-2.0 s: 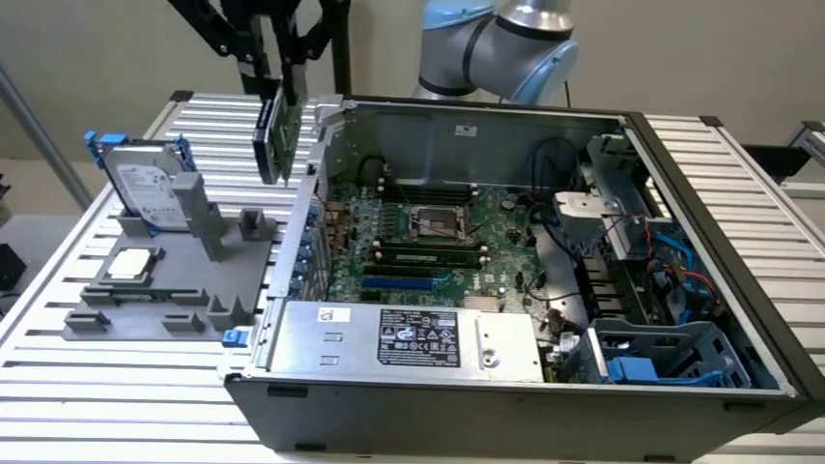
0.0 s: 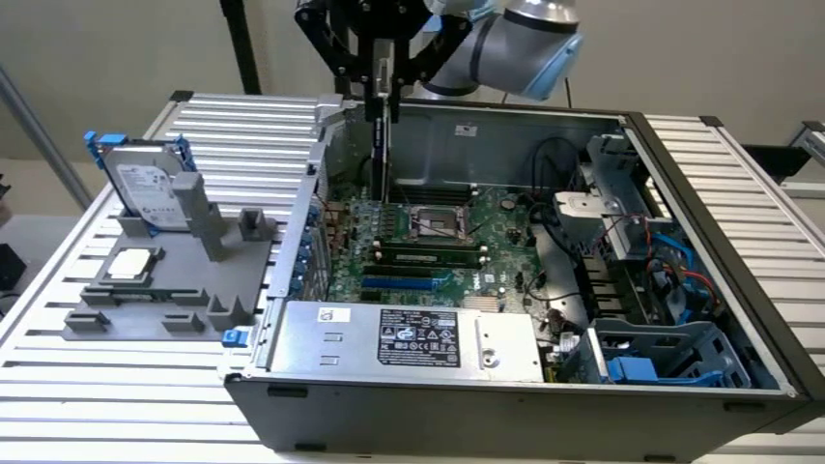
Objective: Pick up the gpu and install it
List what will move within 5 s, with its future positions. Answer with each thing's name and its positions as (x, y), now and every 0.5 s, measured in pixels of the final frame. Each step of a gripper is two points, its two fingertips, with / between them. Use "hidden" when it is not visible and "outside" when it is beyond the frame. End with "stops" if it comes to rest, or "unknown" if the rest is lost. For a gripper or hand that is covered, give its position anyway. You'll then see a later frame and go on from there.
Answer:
graphics card: (382, 146) (400, 151) (419, 156) (438, 162) (452, 166) stops
gripper: (382, 115)/(382, 115) (406, 123)/(406, 123) (429, 129)/(429, 129) (442, 137)/(442, 137) (449, 143)/(449, 143) stops

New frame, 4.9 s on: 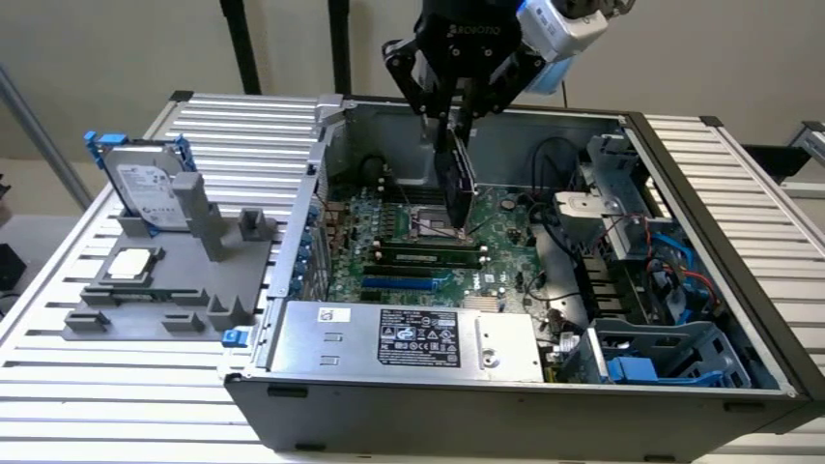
gripper: (448, 145)/(448, 145) (448, 147)/(448, 147) (447, 149)/(447, 149) (447, 151)/(447, 151) (447, 153)/(447, 153) (447, 156)/(447, 156) (446, 159)/(446, 159) (446, 163)/(446, 163) (445, 166)/(445, 166) (445, 169)/(445, 169) (445, 173)/(445, 173)

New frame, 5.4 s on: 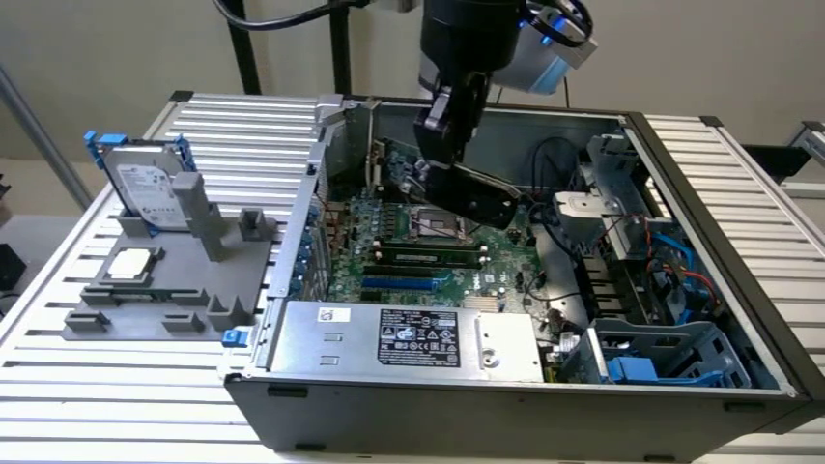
graphics card: (443, 183) (443, 186) (442, 189) (441, 192) (440, 196) (436, 200) (425, 208) (416, 218) (408, 227) (402, 234) (399, 240)
gripper: (444, 175)/(444, 175) (444, 179)/(444, 179) (444, 182)/(444, 182) (444, 185)/(444, 185) (443, 189)/(443, 189) (439, 195)/(439, 195) (428, 204)/(428, 204) (418, 215)/(418, 215) (413, 223)/(413, 223) (408, 229)/(408, 229) (403, 234)/(403, 234)

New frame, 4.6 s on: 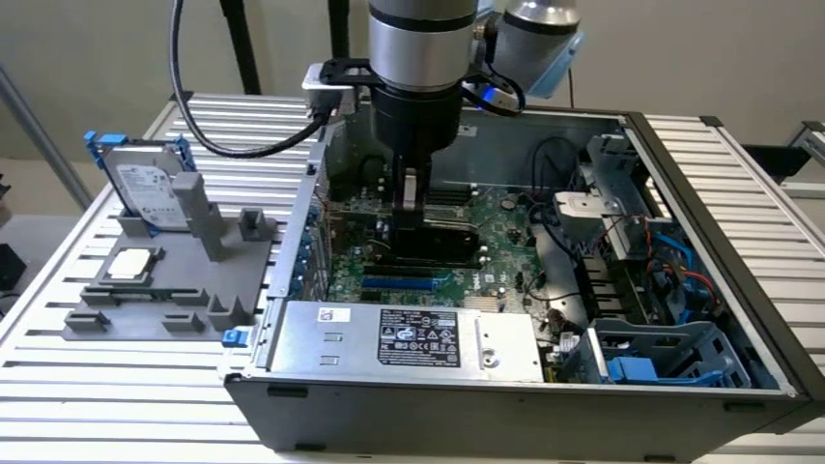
graphics card: (401, 236) (398, 240) (394, 245) (393, 250) (393, 254) (392, 259) stops
gripper: (407, 230)/(407, 230) (402, 236)/(402, 236) (400, 241)/(400, 241) (398, 247)/(398, 247) (397, 252)/(397, 252) stops

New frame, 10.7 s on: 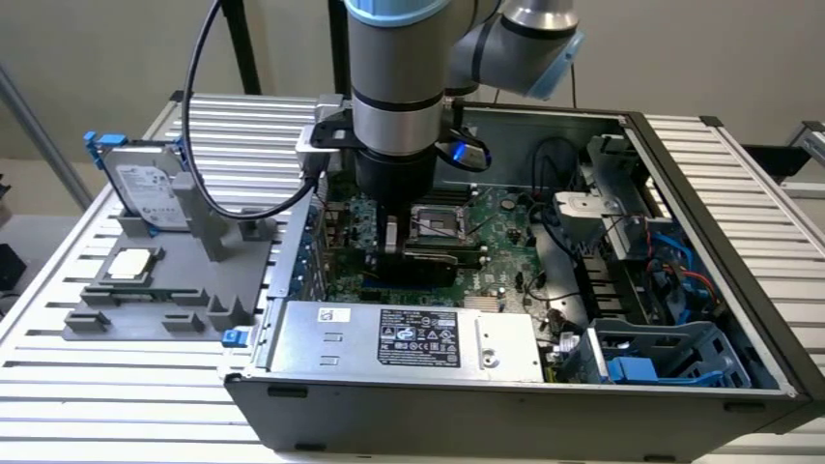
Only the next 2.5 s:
gripper: (392, 264)/(392, 264) (392, 264)/(392, 264) (392, 265)/(392, 265) (391, 265)/(391, 265) (393, 232)/(389, 287) (393, 226)/(389, 281)

